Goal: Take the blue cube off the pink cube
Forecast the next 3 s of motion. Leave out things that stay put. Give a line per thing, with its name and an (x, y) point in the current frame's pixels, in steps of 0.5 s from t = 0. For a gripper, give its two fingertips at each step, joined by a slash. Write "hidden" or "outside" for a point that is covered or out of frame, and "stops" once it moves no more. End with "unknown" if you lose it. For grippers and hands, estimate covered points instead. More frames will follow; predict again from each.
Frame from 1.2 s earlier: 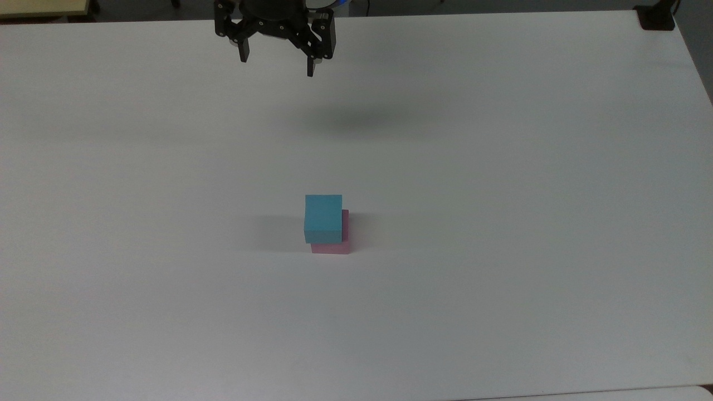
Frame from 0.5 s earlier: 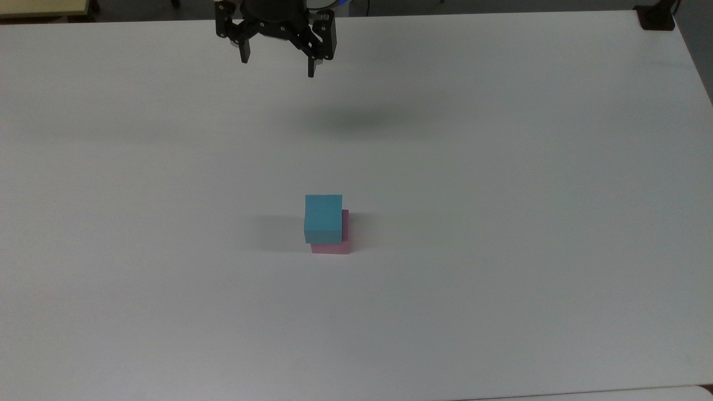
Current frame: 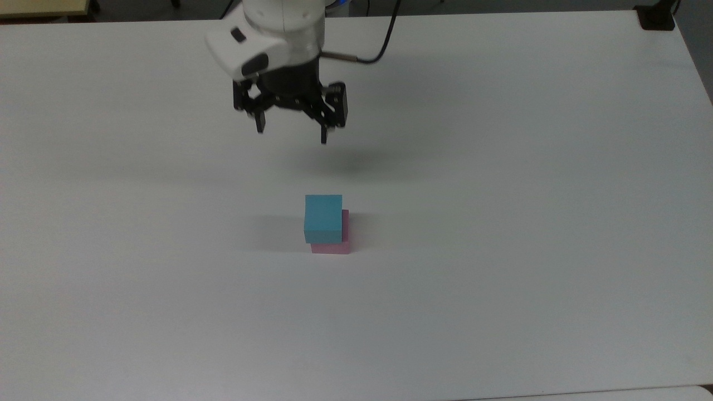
blue cube: (323, 219) (323, 219) (322, 220) (285, 219) (228, 220) (215, 218) (214, 217)
black robot gripper: (261, 133)/(323, 143) (291, 202)/(349, 208) (300, 213)/(345, 218) (266, 213)/(304, 218) (205, 213)/(246, 220) (216, 198)/(273, 207) (261, 130)/(324, 142)

